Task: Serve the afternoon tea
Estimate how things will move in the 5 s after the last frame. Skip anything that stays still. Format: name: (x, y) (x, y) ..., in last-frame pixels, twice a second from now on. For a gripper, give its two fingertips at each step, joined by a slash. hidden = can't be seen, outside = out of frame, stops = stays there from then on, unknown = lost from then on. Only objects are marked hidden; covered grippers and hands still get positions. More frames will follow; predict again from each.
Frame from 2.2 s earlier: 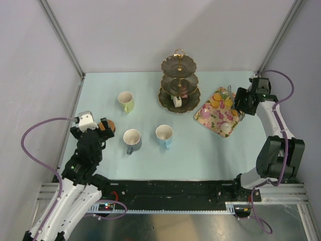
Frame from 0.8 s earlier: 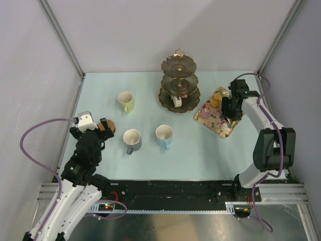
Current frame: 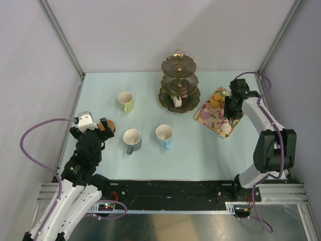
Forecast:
metal tongs: (228, 111) (218, 108) (199, 106) (193, 108) (190, 109) (197, 111) (209, 117) (211, 122) (210, 123) (215, 118) (221, 102)
yellow cake slice: (225, 101) (214, 94) (193, 96) (188, 99) (185, 101) stops
pink round pastry: (205, 113) (205, 113) (205, 113) (205, 113) (205, 113) (205, 113) hidden hidden hidden hidden (219, 78)
robot's right gripper: (226, 118)/(231, 119) (216, 116)/(222, 116) (198, 113)/(203, 112) (189, 115)/(194, 114) (188, 117)/(194, 116) (193, 116)/(203, 114) (211, 124)/(222, 124) (208, 129)/(218, 128) (207, 128)/(215, 127) (215, 124)/(221, 124) (221, 107)/(227, 107)

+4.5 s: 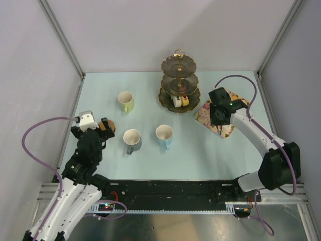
metal tongs: (215, 118) (221, 102) (213, 94) (200, 92) (193, 89) (191, 90) (196, 92) (218, 98) (234, 104) (243, 108) (243, 107)
pink round pastry: hidden (219, 78) (208, 75) (198, 76) hidden hidden (184, 79) stops
robot's right gripper: (215, 124)/(221, 124) (221, 107)/(227, 107) (208, 99)/(214, 98) (198, 96)/(204, 95) (190, 93)/(196, 91) (189, 94)/(196, 92) (191, 96)/(201, 94) (214, 103)/(224, 102) (238, 114)/(247, 117) (239, 114)/(247, 118) (236, 113)/(244, 116)

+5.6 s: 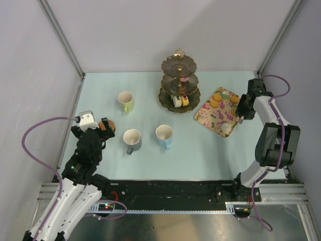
metal tongs: (243, 109) (241, 105) (221, 98) (203, 94) (198, 95) (196, 96) (209, 96) (233, 99) (230, 99) (227, 98) (227, 100)
yellow round pastry: hidden hidden hidden (196, 78) (191, 82) (188, 84) stops
robot's right gripper: (238, 116)/(244, 118) (238, 112)/(244, 114) (215, 107)/(221, 106) (199, 100)/(206, 99) (193, 101)/(199, 100) (193, 104)/(202, 101) (203, 99)/(213, 97) (231, 108)/(241, 110) (225, 106)/(234, 107) stops

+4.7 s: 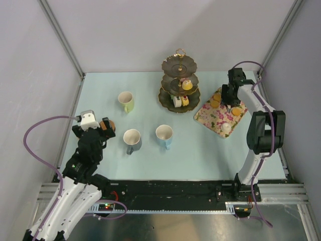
metal tongs: (227, 98) (227, 101) (230, 96) (215, 98) (199, 100) (186, 95) (180, 92) (179, 91) (178, 96) (184, 102) (210, 120)
green round pastry: hidden hidden hidden hidden (185, 85) (175, 83) (170, 81) stops
robot's right gripper: (224, 106)/(231, 106) (225, 108)/(231, 109) (228, 102)/(234, 103) (215, 103)/(222, 102) (198, 106)/(203, 104) (182, 102)/(188, 100) (179, 97)/(184, 95) (179, 95)/(185, 93) (177, 101)/(185, 98) (182, 105)/(191, 102) (207, 125)/(215, 124)

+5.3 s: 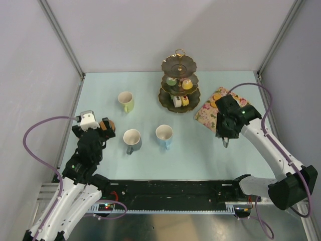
metal tongs: (225, 131) (226, 132) (227, 132) (226, 133) (221, 128) (208, 113) (195, 98) (190, 98) (185, 98) (195, 102) (216, 111)
white round pastry: hidden hidden hidden hidden hidden hidden (188, 85) (183, 87) (179, 88) stops
robot's right gripper: (220, 136)/(228, 137) (222, 137)/(231, 139) (221, 136)/(231, 138) (222, 138)/(231, 140) (223, 139)/(229, 140) (212, 116)/(219, 116) (194, 105)/(200, 104) (184, 101)/(190, 100) (182, 104)/(189, 102) (188, 105)/(197, 103) (221, 121)/(231, 121)

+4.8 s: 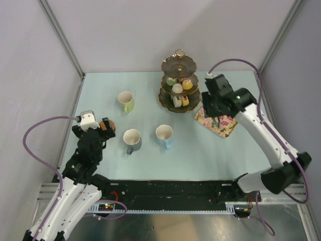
metal tongs: (210, 108) (225, 115) (218, 113) (217, 113) (220, 112) (229, 92) (211, 68) (200, 71) (195, 74) (203, 77) (211, 81)
orange biscuit: hidden (215, 104) hidden hidden hidden (226, 73) (205, 48) (192, 54) (185, 58) (186, 60) (187, 62)
robot's right gripper: (207, 114)/(216, 112) (222, 123)/(231, 123) (215, 120)/(223, 120) (215, 120)/(223, 120) (219, 120)/(225, 120) (225, 97)/(233, 97) (208, 74)/(215, 73) (192, 76)/(199, 74) (190, 80)/(197, 78) (191, 83)/(201, 80) (212, 83)/(222, 81)

